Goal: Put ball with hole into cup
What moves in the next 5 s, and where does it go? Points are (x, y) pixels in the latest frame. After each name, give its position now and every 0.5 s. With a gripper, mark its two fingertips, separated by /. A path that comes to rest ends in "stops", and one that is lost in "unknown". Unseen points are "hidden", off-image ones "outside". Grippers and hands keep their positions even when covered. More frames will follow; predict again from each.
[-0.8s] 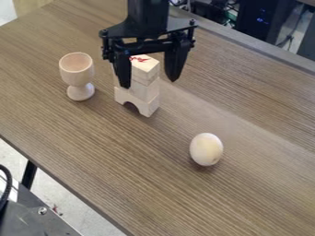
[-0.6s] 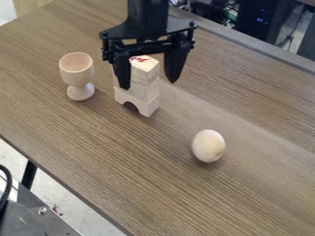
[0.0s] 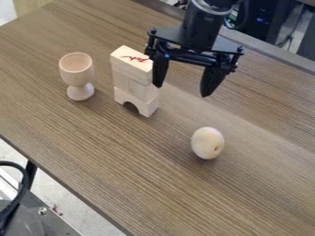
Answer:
wooden ball with hole: (208, 143) (209, 143) (210, 144) (210, 145) (209, 144) (207, 143) (213, 143) (213, 128) (225, 75) (209, 28) (173, 1)
black robot gripper: (158, 87)/(204, 97) (170, 100)/(217, 107) (182, 114)/(230, 121) (190, 130)/(237, 139) (183, 145)/(229, 155) (180, 156)/(224, 167) (190, 153)/(230, 162) (192, 138)/(231, 145) (204, 88)/(246, 90) (188, 42)/(230, 43) (154, 10)/(195, 10)

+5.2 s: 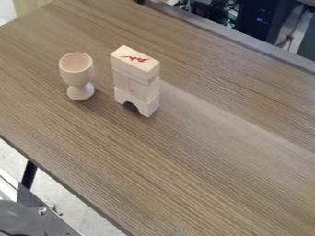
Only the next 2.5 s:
wooden ball with hole: (158, 0) (126, 5) (95, 10) (80, 20) (76, 32) (72, 44)
black robot gripper: (140, 4)/(181, 2) (110, 14)/(150, 10) (80, 25)/(118, 17) (65, 36)/(102, 28) (60, 48)/(97, 41) (56, 59)/(93, 54)

